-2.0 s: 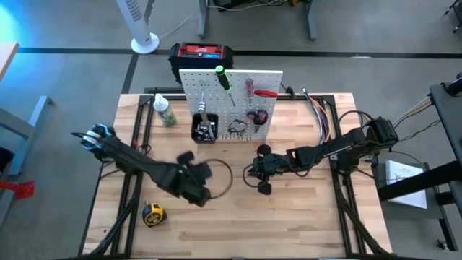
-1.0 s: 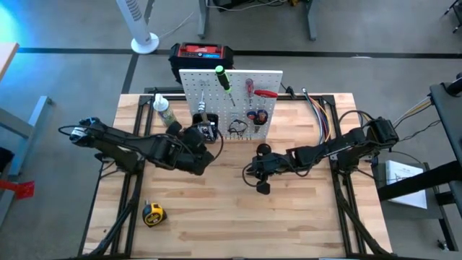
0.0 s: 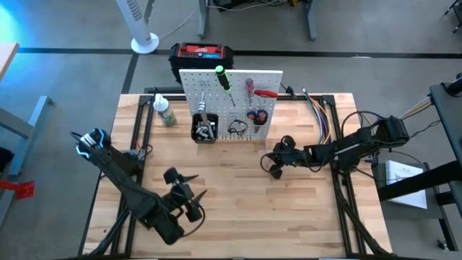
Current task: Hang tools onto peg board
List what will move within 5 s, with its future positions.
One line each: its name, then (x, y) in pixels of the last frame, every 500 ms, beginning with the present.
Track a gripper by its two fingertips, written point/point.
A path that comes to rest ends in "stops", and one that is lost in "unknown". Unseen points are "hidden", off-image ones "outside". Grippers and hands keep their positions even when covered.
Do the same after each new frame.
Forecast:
robot's left gripper: (199, 176)/(206, 189) (195, 186)/(202, 198) (163, 206)/(170, 216) (147, 213)/(159, 217) (149, 216)/(161, 221) (159, 221)/(171, 225) (156, 228)/(174, 234) (159, 229)/(181, 227) (147, 230)/(169, 228) (149, 222)/(170, 222) (149, 224)/(169, 224)
robot's right gripper: (266, 156)/(267, 156) (266, 149)/(266, 149) (263, 153)/(263, 152) (260, 155)/(260, 154) (259, 156)/(260, 155) (255, 156)/(256, 156) (251, 158)/(251, 157) (253, 158)/(253, 158) (255, 153)/(255, 153) stops

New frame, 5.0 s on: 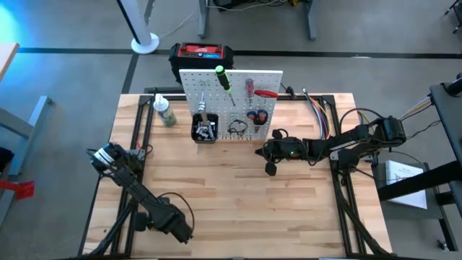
robot's left gripper: (149, 224)/(169, 224) (148, 217)/(165, 222) (151, 204)/(163, 217) (187, 176)/(192, 192) (175, 179)/(186, 193) (160, 189)/(168, 196) (149, 184)/(156, 192) (148, 191)/(153, 197) (162, 190)/(163, 191) (187, 154)/(188, 155) (192, 122)/(194, 123)
robot's right gripper: (255, 152)/(255, 152) (255, 152)/(255, 152) (255, 153)/(255, 152) (253, 158)/(253, 158) (264, 162)/(264, 161) (267, 163)/(267, 162) (266, 163)/(266, 162) (266, 163)/(266, 163) (266, 163)/(266, 163) (266, 163)/(266, 163) (271, 162)/(271, 162)

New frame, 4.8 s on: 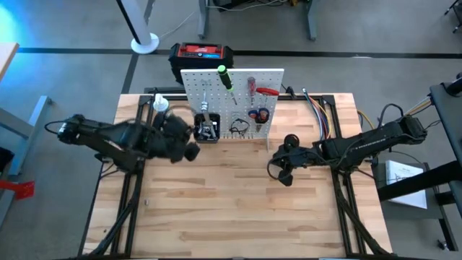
small metal socket: (147, 202) (147, 202) (147, 202) hidden hidden hidden hidden hidden hidden hidden (204, 130)
robot's left gripper: (192, 129)/(193, 130) (197, 120)/(203, 127) (187, 139)/(195, 152) (171, 185)/(180, 195) (147, 203)/(158, 207) (147, 205)/(157, 208) (143, 203)/(152, 206) (149, 204)/(150, 204) (180, 186)/(181, 186) (197, 138)/(198, 139) (201, 131)/(203, 134)
robot's right gripper: (270, 162)/(270, 162) (271, 162)/(271, 161) (271, 159)/(271, 158) (271, 156)/(271, 156) (271, 153)/(271, 153) (271, 154)/(271, 154) (270, 154)/(270, 153) (269, 153)/(269, 153) (269, 155)/(269, 154) (272, 156)/(272, 156) (272, 153)/(273, 152)

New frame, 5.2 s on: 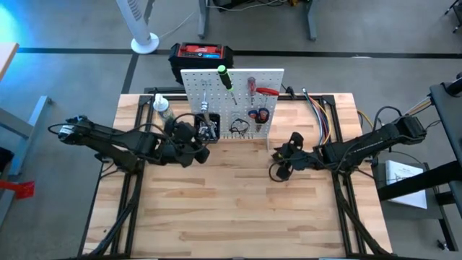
yellow and black tape measure: hidden hidden hidden hidden (279, 177) (262, 182) (246, 187) (238, 186) (239, 186) (244, 189) (242, 188)
robot's left gripper: (200, 128)/(205, 133) (198, 138)/(206, 149) (194, 164)/(201, 176) (197, 168)/(204, 180) (203, 173)/(210, 184) (226, 187)/(229, 199) (233, 194)/(231, 206) (232, 188)/(230, 198) (229, 184)/(229, 193) (214, 178)/(215, 179) (207, 178)/(207, 178)
robot's right gripper: (271, 154)/(273, 150) (281, 153)/(290, 141) (279, 160)/(289, 149) (279, 166)/(289, 156) (274, 187)/(281, 178) (252, 206)/(256, 193) (236, 210)/(240, 195) (233, 205)/(237, 191) (232, 204)/(236, 188) (245, 206)/(246, 185) (240, 201)/(244, 183)

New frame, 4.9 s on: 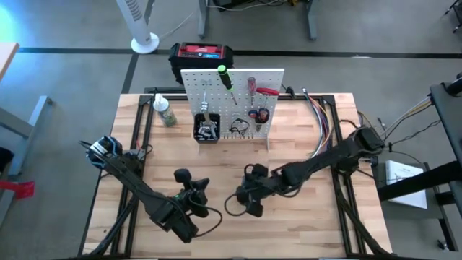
yellow and black tape measure: (245, 191) (228, 177) (223, 147) (218, 146) (212, 145) (207, 144) (208, 143) (206, 144) hidden hidden hidden
robot's left gripper: (209, 178)/(209, 179) (188, 166)/(188, 166) (176, 148)/(177, 148) (167, 141)/(167, 141) (164, 138)/(164, 138) (166, 139)/(166, 139) (166, 139)/(166, 139) (167, 140)/(167, 140) (170, 142)/(170, 142) (186, 150)/(186, 150) (185, 141)/(185, 141)
robot's right gripper: (242, 203)/(246, 184) (222, 188)/(230, 171) (212, 157)/(224, 147) (202, 156)/(218, 149) (199, 153)/(216, 150) (198, 143)/(215, 140) (199, 142)/(217, 139) (199, 145)/(216, 142) (199, 149)/(217, 146) (197, 146)/(215, 144) (197, 151)/(216, 146)

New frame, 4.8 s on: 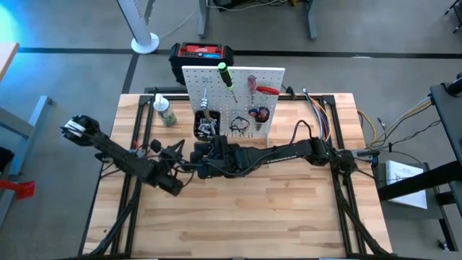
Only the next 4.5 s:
robot's left gripper: (185, 141)/(185, 141) (185, 144)/(185, 144) (182, 150)/(182, 150) (183, 154)/(183, 154) (184, 153)/(184, 153) (184, 153)/(184, 153) (183, 150)/(183, 150) (181, 145)/(181, 145) stops
robot's right gripper: (197, 148)/(215, 145) (198, 157)/(217, 151) (206, 185)/(224, 178) (209, 200)/(223, 187) (206, 198)/(222, 188) (207, 199)/(223, 187) (218, 204)/(219, 183) (222, 203)/(214, 183) (219, 205)/(212, 187) (219, 205)/(214, 189)

